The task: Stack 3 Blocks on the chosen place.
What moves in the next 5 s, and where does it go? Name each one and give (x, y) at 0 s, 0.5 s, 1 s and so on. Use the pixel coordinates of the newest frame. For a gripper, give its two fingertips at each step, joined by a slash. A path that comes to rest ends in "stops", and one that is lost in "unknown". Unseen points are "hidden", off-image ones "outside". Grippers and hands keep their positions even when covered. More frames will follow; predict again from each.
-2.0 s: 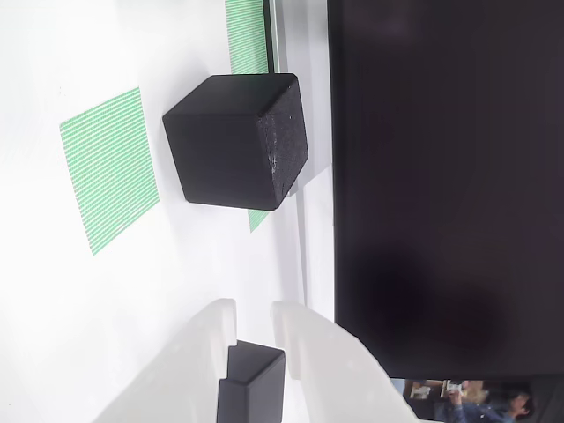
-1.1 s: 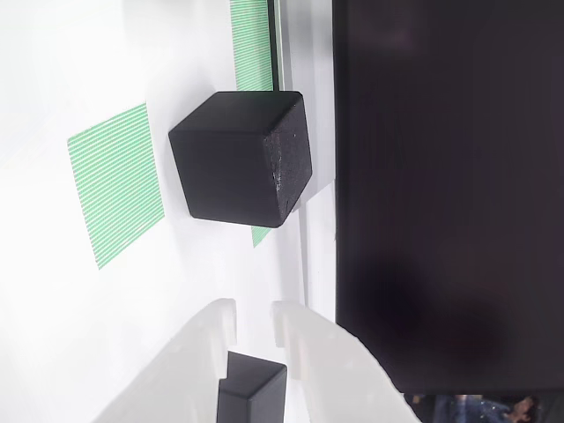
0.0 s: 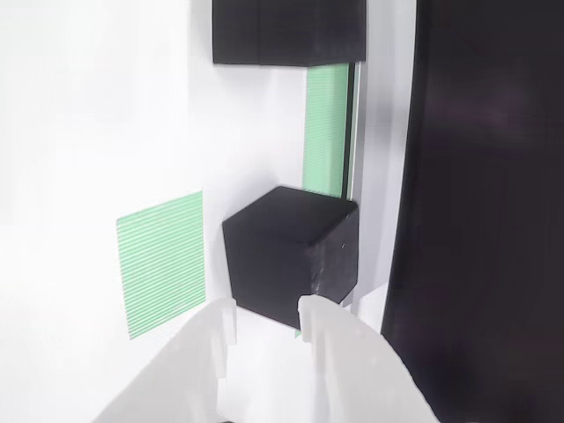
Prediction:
black cube with seam: (289, 12) (277, 66) (352, 106) (376, 161) (369, 213) (350, 275) (341, 265) (341, 263) (341, 262) (348, 255) (357, 249)
scuffed black cube: (292, 254) (279, 299) (322, 360) (324, 405) (304, 421) hidden hidden (351, 405) (460, 303) (510, 262) (524, 265)
smooth black cube: (225, 421) hidden hidden hidden hidden hidden hidden hidden (317, 421) (320, 421) (323, 421)
white gripper: (229, 301)/(306, 299) (229, 301)/(421, 293) (229, 301)/(480, 300) (229, 301)/(486, 300) (229, 301)/(489, 300) (228, 301)/(489, 299) (226, 300)/(465, 297) (226, 300)/(465, 297) (226, 300)/(465, 297) (228, 301)/(472, 298) (229, 301)/(491, 299)

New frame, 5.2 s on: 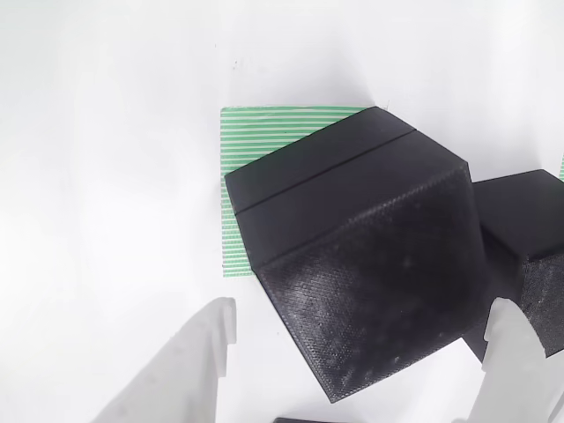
black cube with seam: (360, 249) (192, 146) (119, 162) (80, 211) (44, 241) (55, 227) (149, 200) (243, 172) (287, 159) (290, 125) (298, 71)
scuffed black cube: (530, 268) (380, 155) (346, 170) (350, 231) (350, 276) (343, 270) (343, 269) (343, 269) (349, 263) (364, 204) (372, 130)
smooth black cube: (323, 421) (230, 398) (184, 410) (165, 421) hidden hidden hidden (207, 402) (207, 405) (219, 384) (299, 292)
white gripper: (229, 301)/(501, 300) (229, 301)/(501, 300) (229, 301)/(501, 300) (229, 301)/(501, 300) (228, 301)/(486, 299) (226, 300)/(465, 297) (226, 300)/(465, 297) (226, 300)/(465, 297) (227, 301)/(472, 298) (229, 301)/(487, 299) (229, 301)/(499, 301)

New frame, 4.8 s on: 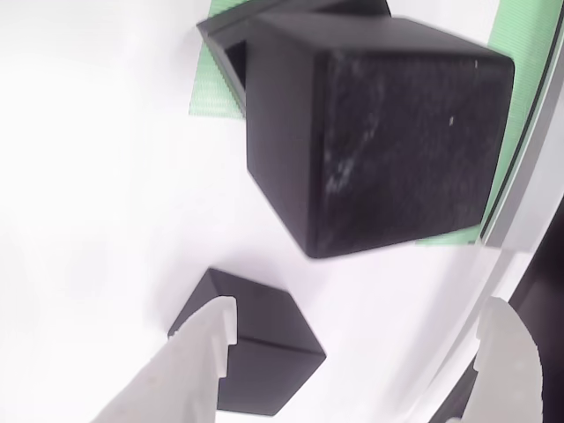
black cube with seam: (298, 71) hidden hidden hidden hidden hidden hidden (145, 39) (191, 144) (212, 140) (225, 126)
scuffed black cube: (372, 130) hidden hidden hidden hidden hidden hidden (182, 63) (250, 210) (271, 199) (280, 182)
smooth black cube: (247, 342) (378, 216) (385, 189) (354, 224) (352, 257) (350, 283) (347, 278) (347, 278) (347, 278) stops
white gripper: (229, 301)/(492, 300) (229, 301)/(509, 303) (229, 301)/(520, 305) (228, 301)/(512, 303) (226, 301)/(495, 301) (224, 301)/(481, 299) stops

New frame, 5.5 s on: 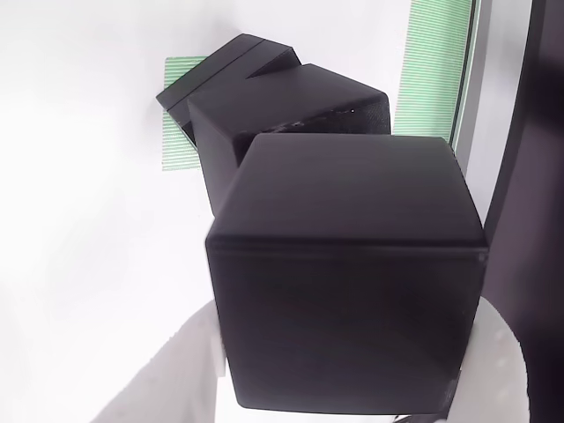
black cube with seam: (238, 112) (236, 110) (198, 86) (118, 57) (107, 85) (156, 134) (150, 153) (161, 153) stops
scuffed black cube: (289, 165) (283, 167) (245, 133) (172, 97) (202, 122) (272, 174) (267, 192) (279, 192) (279, 192) (276, 190) (273, 186)
smooth black cube: (347, 273) (349, 259) (322, 209) (253, 141) (340, 166) (426, 219) (426, 229) (438, 231) (438, 230) (438, 225) (438, 218)
white gripper: (224, 301)/(477, 299) (228, 301)/(500, 301) (229, 301)/(472, 302) (229, 301)/(310, 302) (229, 301)/(279, 303) stops

